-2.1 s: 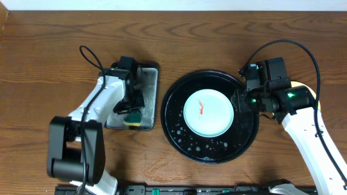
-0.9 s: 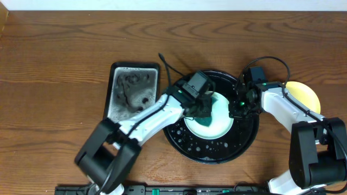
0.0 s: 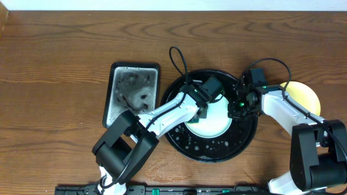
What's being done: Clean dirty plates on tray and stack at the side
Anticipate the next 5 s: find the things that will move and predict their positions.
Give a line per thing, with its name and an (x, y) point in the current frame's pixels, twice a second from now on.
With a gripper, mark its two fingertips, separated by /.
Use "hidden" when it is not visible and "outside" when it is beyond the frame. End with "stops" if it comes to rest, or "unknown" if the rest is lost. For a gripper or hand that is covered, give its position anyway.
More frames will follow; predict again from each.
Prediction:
green and yellow sponge: (198, 109) (209, 109) (208, 120) (197, 108) (207, 105) (202, 116) (197, 107) (156, 95) (137, 101) (132, 105) (132, 105)
pale green plate: (208, 114) (208, 114) (208, 114) (206, 113) (205, 113) (205, 113) (208, 114) (208, 113) (208, 113) (210, 112) (216, 108)
robot's left gripper: (188, 109)/(190, 109) (211, 109)/(212, 109) (206, 120)/(208, 120) (185, 108)/(186, 108) (209, 103)/(210, 103) (199, 116)/(200, 116) (188, 106)/(189, 106) (155, 88)/(156, 88) (123, 99)/(126, 98) (122, 95)/(139, 89) (120, 97)/(142, 90)
robot's right gripper: (230, 115)/(230, 115) (230, 115)/(230, 115) (230, 115)/(230, 115) (228, 116)/(228, 116) (228, 116)/(228, 116) (228, 116)/(228, 116) (230, 116)/(230, 116) (244, 107)/(244, 107) (231, 111)/(235, 111) (231, 114)/(231, 114) (240, 105)/(240, 105)

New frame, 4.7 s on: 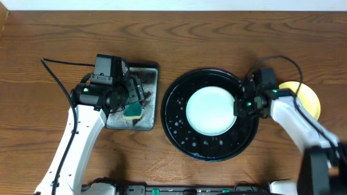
pale green plate: (211, 111) (219, 106) (217, 106) (214, 106) (215, 107) (215, 108) (216, 108) (216, 107) (216, 106) (216, 104) (228, 105)
robot's right gripper: (235, 109)/(235, 109) (243, 102)/(243, 102) (235, 102)/(235, 102) (232, 103)/(232, 103) (229, 104)/(229, 104) (229, 104)/(229, 104) (229, 104)/(229, 104) (230, 104)/(230, 104) (230, 102)/(230, 102) (231, 103)/(231, 103) (266, 99)/(266, 99)

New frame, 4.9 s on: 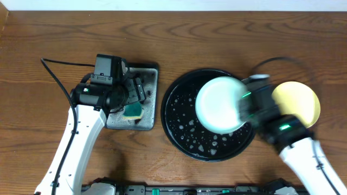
pale green plate: (223, 105) (250, 105) (278, 106) (295, 105) stops
robot's right gripper: (251, 101)/(251, 101) (309, 107)/(309, 107) (310, 106)/(316, 116) (258, 94)/(268, 95) (236, 110)/(248, 105) (230, 112)/(252, 102) (230, 112)/(252, 103) (230, 112)/(252, 103) (231, 112)/(253, 103) (235, 118)/(260, 109) (241, 121)/(269, 113)

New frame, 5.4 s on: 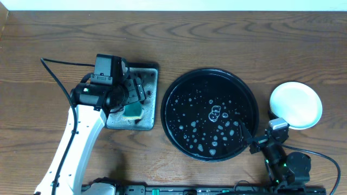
robot's left gripper: (120, 97)/(142, 90) (120, 97)/(142, 90) (119, 97)/(142, 90) (99, 93)/(124, 88) (95, 110)/(119, 108) (99, 110)/(122, 108) stops

